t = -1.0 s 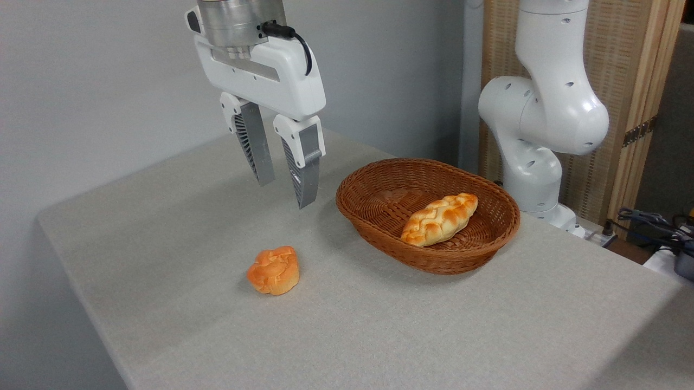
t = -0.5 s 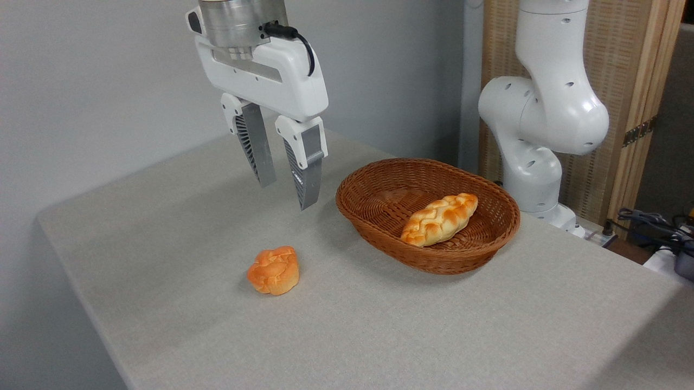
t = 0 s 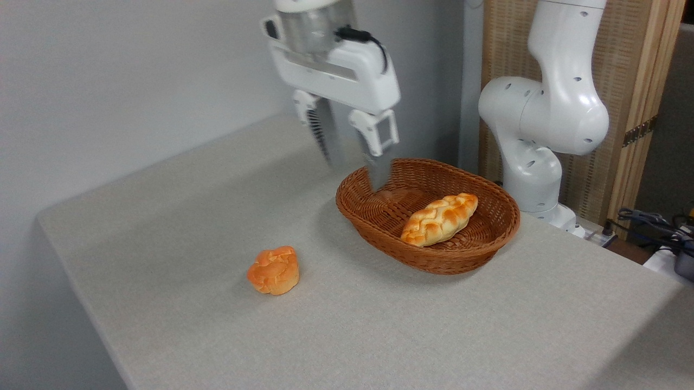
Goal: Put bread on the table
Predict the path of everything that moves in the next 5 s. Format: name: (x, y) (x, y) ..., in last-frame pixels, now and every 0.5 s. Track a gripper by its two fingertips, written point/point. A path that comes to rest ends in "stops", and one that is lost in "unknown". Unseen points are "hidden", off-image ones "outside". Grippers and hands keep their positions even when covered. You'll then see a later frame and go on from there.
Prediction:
long braided bread loaf: (439, 220) (439, 220) (439, 220) (439, 220) (438, 218) (435, 211) (432, 204) (416, 193) (370, 220) (332, 280) (331, 296)
robot gripper: (338, 168)/(381, 188) (389, 178)/(423, 198) (422, 187)/(451, 206) (432, 200)/(460, 219) (435, 204)/(464, 222) (432, 197)/(457, 214) (429, 191)/(451, 206) (413, 180)/(432, 195) (368, 206)/(388, 221) (329, 261)/(351, 279) (319, 267)/(349, 290)

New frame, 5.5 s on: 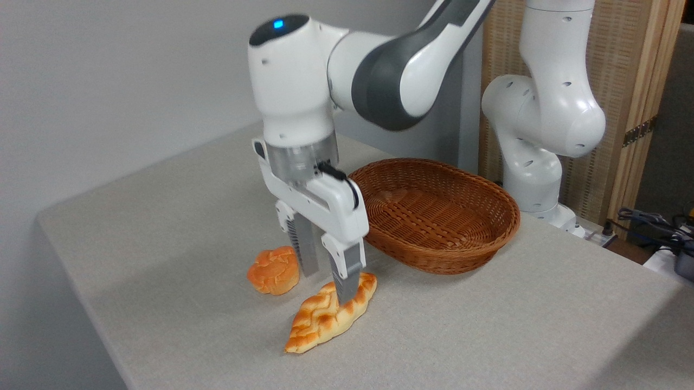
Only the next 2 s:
robot gripper: (310, 273)/(347, 300) (285, 207)/(325, 230) (260, 173)/(300, 194) (261, 179)/(299, 201) (261, 180)/(300, 202)

